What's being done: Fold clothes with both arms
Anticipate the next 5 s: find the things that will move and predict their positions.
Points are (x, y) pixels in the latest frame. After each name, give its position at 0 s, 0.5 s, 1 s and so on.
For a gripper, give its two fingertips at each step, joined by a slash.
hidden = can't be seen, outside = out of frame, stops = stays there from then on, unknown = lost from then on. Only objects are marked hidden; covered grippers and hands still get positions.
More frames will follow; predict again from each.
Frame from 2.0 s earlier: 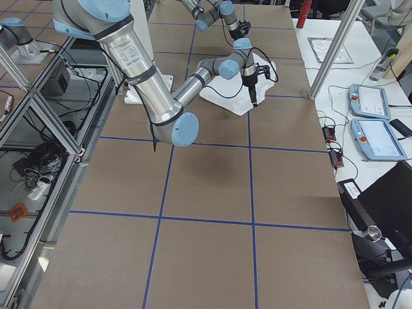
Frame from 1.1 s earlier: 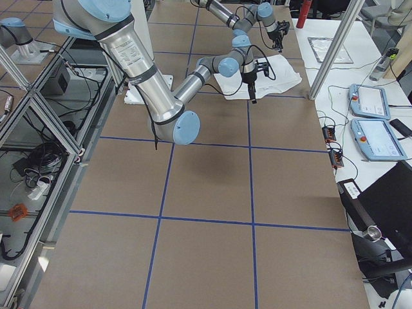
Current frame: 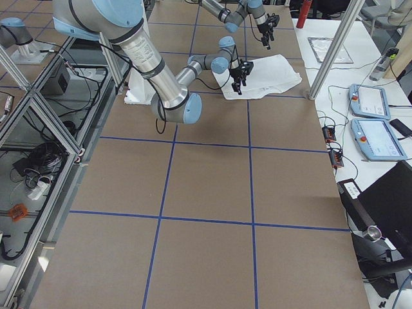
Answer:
white shirt: (257, 77) (257, 77) (257, 77) (257, 77) (257, 77) (253, 80) (246, 85) (239, 90) stops
robot's right gripper: (244, 86)/(240, 95) (242, 91)/(238, 98) (240, 94)/(237, 100) (239, 96)/(237, 100) (238, 96)/(238, 96) (233, 97)/(232, 97) (214, 98)/(214, 98) (208, 94)/(206, 98) (224, 87)/(222, 96) (236, 85)/(234, 93) (217, 88)/(217, 95)

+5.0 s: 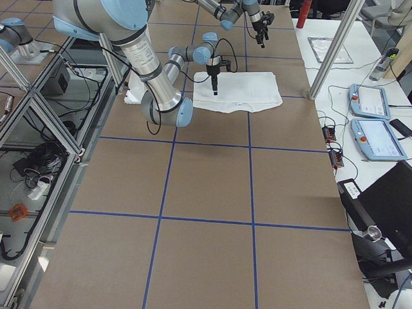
robot's left gripper: (267, 40)/(263, 48) (266, 40)/(263, 48) (267, 40)/(263, 47) (266, 40)/(263, 48) (266, 41)/(262, 49) (265, 42)/(261, 49) (253, 47)/(250, 52) (225, 53)/(223, 57) (203, 66)/(202, 71) (200, 73)/(199, 79) (200, 77)/(200, 80)
robot's right gripper: (216, 88)/(216, 95) (204, 93)/(206, 98) (199, 96)/(202, 101) (201, 104)/(203, 107) (201, 112)/(204, 116) (207, 105)/(211, 111) (212, 90)/(214, 100) (210, 94)/(210, 107) (209, 97)/(209, 110) stops

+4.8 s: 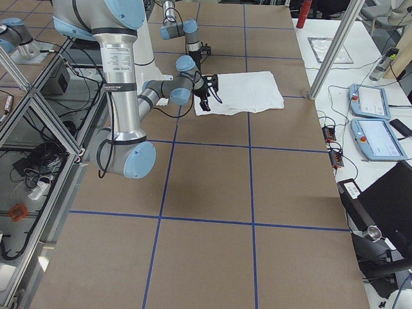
robot's left gripper: (200, 75)/(199, 80) (200, 77)/(200, 80) (200, 78)/(200, 79) (201, 78)/(201, 78) (201, 77)/(201, 78) (201, 77)/(201, 77) (201, 77)/(201, 77) (201, 77)/(201, 77) (201, 77)/(201, 77) (201, 77)/(201, 77) (199, 71)/(199, 71)
robot's right gripper: (209, 97)/(209, 110) (209, 97)/(209, 111) (210, 98)/(209, 112) (209, 97)/(203, 109) (206, 97)/(198, 106) (205, 101)/(196, 108) (203, 102)/(195, 109) (203, 102)/(195, 108) (203, 100)/(198, 105) (200, 101)/(200, 102) (199, 99)/(199, 100)

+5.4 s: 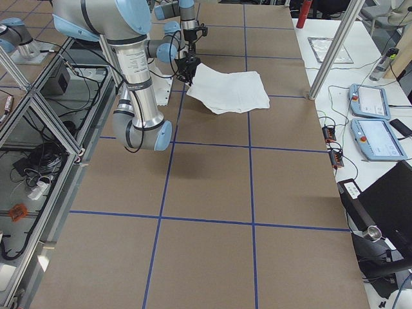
white shirt: (227, 89) (232, 89) (237, 88) (241, 88) (247, 88) (251, 89) stops
robot's left gripper: (194, 63)/(194, 63) (202, 55)/(202, 55) (225, 53)/(225, 54) (245, 56)/(245, 56) (259, 63)/(259, 63) (266, 66)/(266, 66) (262, 58)/(261, 64) (254, 67)/(253, 75) (264, 68)/(264, 77) (284, 56)/(286, 65) (284, 46)/(284, 54)
robot's right gripper: (192, 86)/(191, 87) (196, 79)/(196, 80) (216, 77)/(216, 77) (239, 79)/(239, 79) (252, 82)/(252, 82) (259, 86)/(258, 87) (264, 80)/(258, 88) (263, 79)/(257, 89) (263, 79)/(257, 89) stops

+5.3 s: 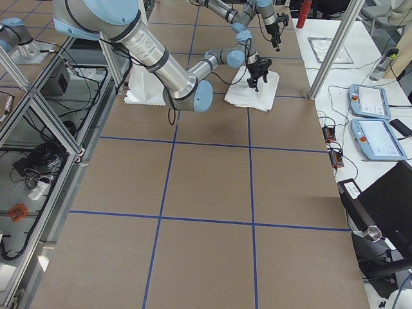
robot's left gripper: (280, 44)/(278, 51) (278, 43)/(277, 50) (277, 42)/(275, 49) (276, 42)/(275, 49) (275, 41)/(273, 49) (266, 37)/(263, 44) (259, 16)/(254, 24) (247, 1)/(243, 8) outside/(236, 5) outside/(227, 5) outside/(218, 4)
robot's right gripper: (265, 84)/(257, 92) (268, 90)/(259, 97) (265, 94)/(264, 95) (268, 98)/(267, 98) (272, 97)/(270, 99) (275, 88)/(271, 96) (273, 96)/(274, 106) (263, 134)/(270, 148) (235, 185)/(238, 205) (212, 205)/(212, 228) (215, 206)/(215, 230)

